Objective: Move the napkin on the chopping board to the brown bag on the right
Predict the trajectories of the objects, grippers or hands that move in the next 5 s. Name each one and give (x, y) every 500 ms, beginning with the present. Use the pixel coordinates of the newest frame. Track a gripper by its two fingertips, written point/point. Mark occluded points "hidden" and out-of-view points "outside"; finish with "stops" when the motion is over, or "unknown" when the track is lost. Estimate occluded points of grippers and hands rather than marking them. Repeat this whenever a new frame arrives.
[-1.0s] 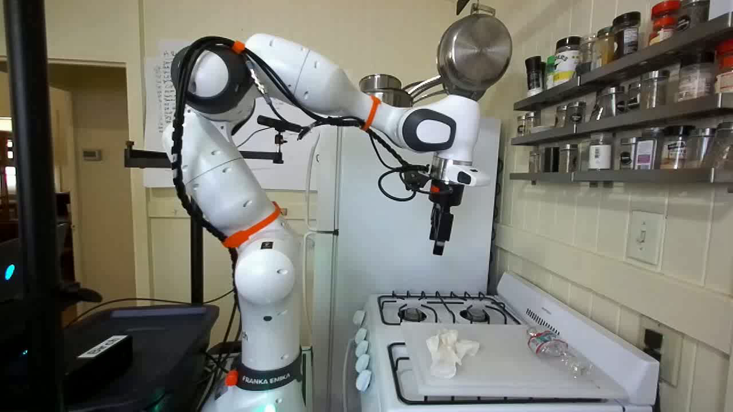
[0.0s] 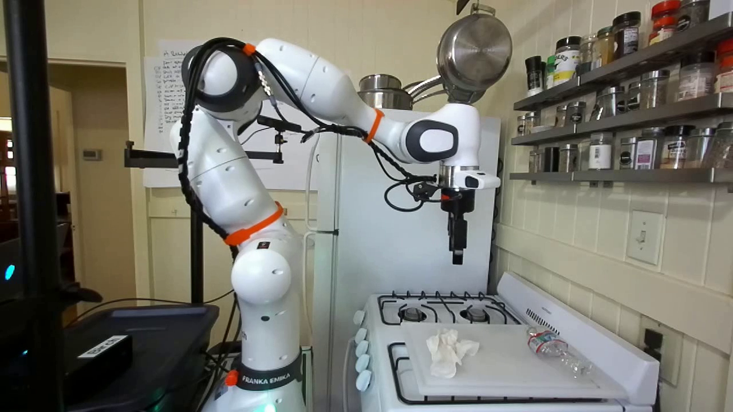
crumpled white napkin: (449, 351) (449, 351) (449, 351) (449, 351) (449, 351) (447, 354) (447, 356) (462, 350) (512, 341) (543, 349) (581, 371)
gripper: (457, 264)/(453, 252) (482, 293)/(476, 279) (481, 297)/(475, 283) (462, 320)/(460, 305) (451, 337)/(451, 321) (445, 351)/(447, 335) (445, 354)/(446, 348) (458, 346)/(458, 345) (514, 336)/(515, 336) (533, 340)/(533, 339) (593, 372)/(593, 372)

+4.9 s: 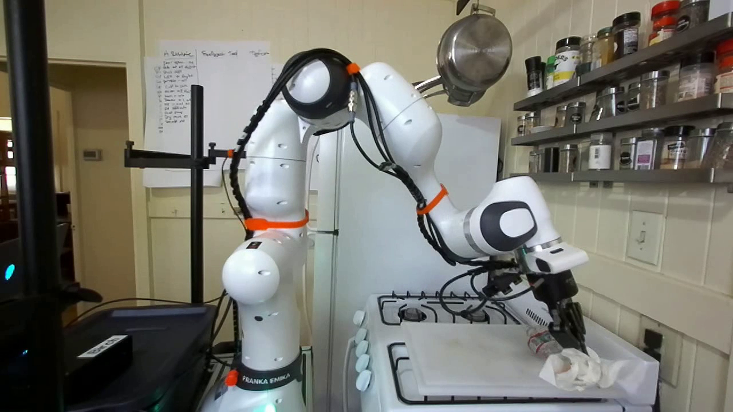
gripper: (584, 365)/(584, 365) outside outside outside outside outside/(661, 405) (610, 389)/(631, 374) (568, 367)/(592, 355) (550, 363)/(573, 353) (543, 367)/(566, 356) (544, 369)/(566, 355)

